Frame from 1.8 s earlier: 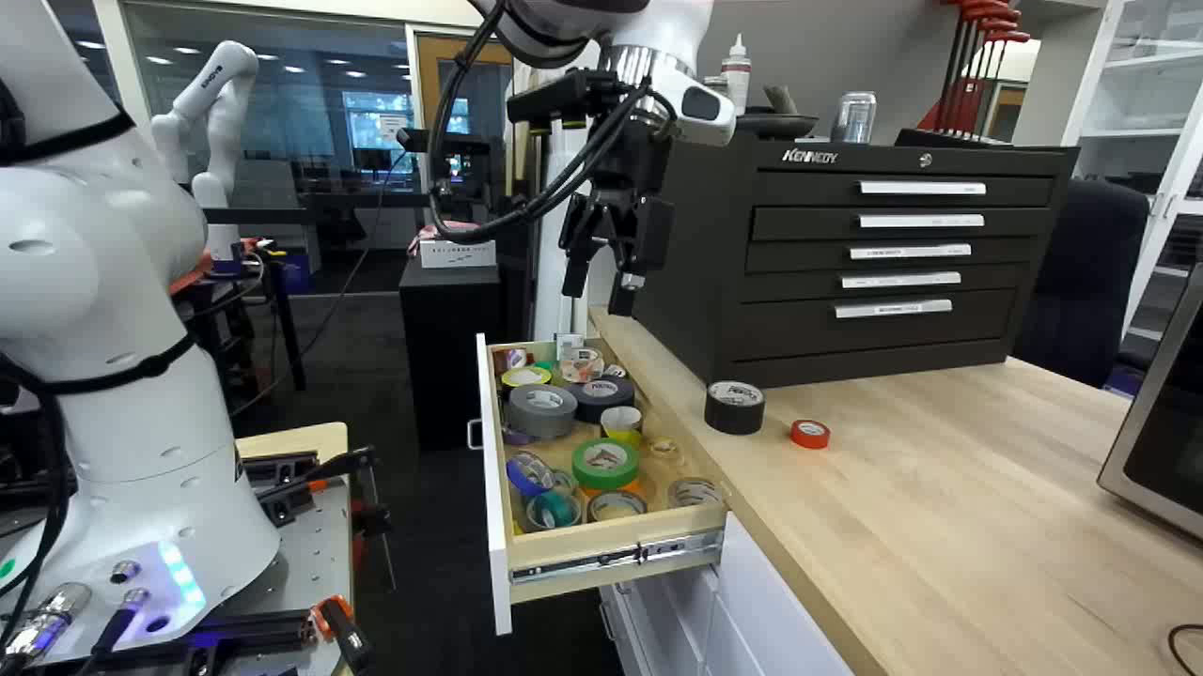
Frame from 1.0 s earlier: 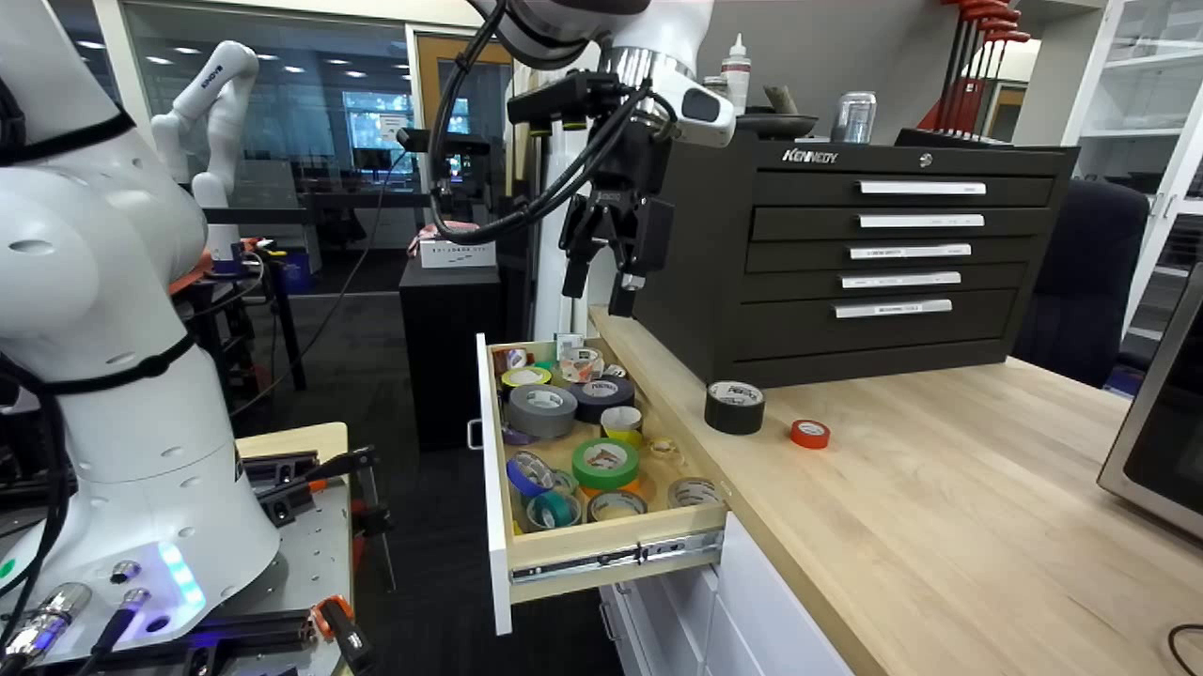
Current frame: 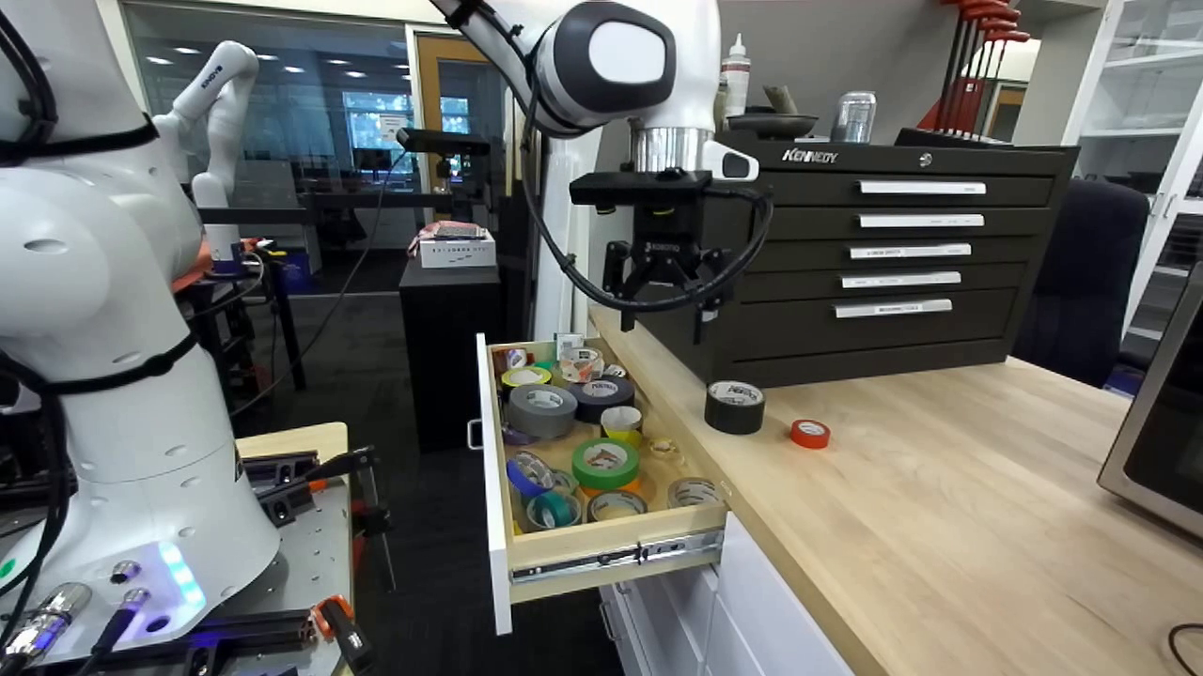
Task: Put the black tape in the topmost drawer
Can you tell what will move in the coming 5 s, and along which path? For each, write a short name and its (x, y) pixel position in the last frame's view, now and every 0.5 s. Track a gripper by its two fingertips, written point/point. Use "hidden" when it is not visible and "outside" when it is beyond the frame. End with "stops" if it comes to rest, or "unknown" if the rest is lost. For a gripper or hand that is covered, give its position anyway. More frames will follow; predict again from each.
gripper: (699, 341)/(632, 331) (697, 343)/(631, 332) (696, 343)/(630, 333) (698, 330)/(635, 326) (706, 332)/(645, 332) (729, 344)/(672, 348) (740, 363)/(685, 368) (735, 377)/(680, 379) (735, 391)/(679, 393) (735, 404)/(679, 405) (723, 416)/(685, 418)

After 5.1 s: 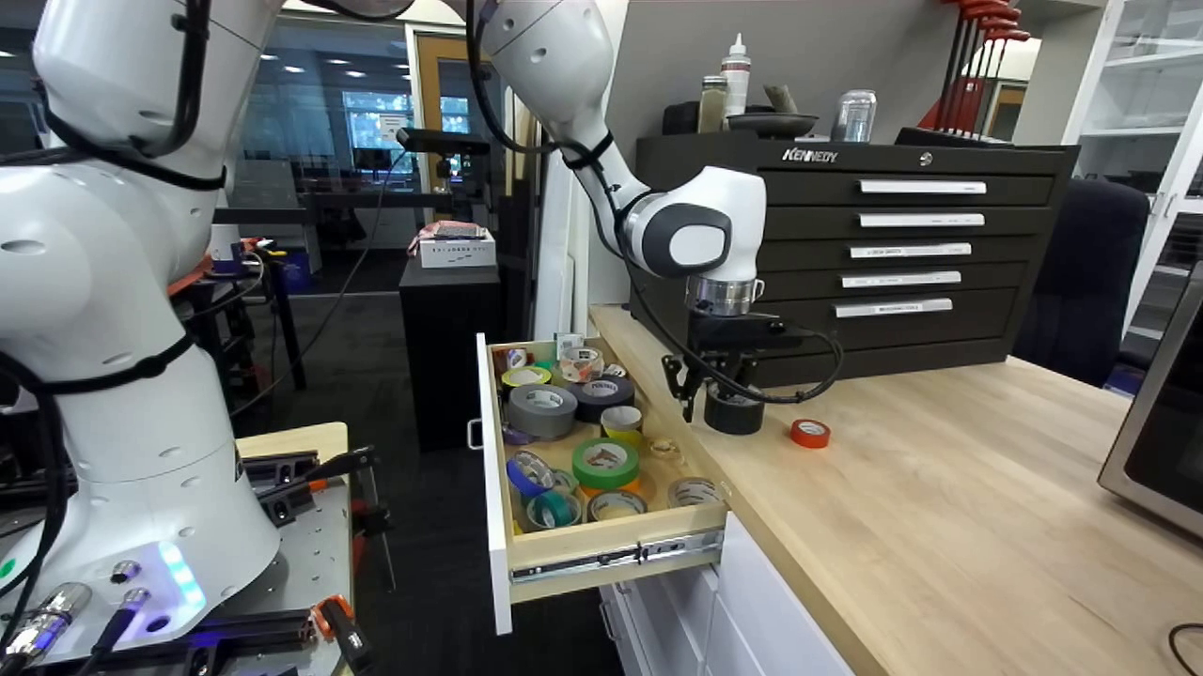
black tape roll: (735, 407) (728, 393) (701, 378) (651, 371) (615, 380) (594, 393) (572, 405) (552, 418) (537, 430) (528, 434) (528, 435)
gripper: (719, 417)/(689, 419) (713, 402)/(708, 402) (685, 371)/(681, 372) (621, 366)/(617, 366) (588, 366)/(583, 366) (562, 368)/(558, 368) (550, 393)/(546, 393) (536, 416)/(532, 416) (516, 425)/(512, 426) (518, 424)/(508, 426) (544, 401)/(513, 408)

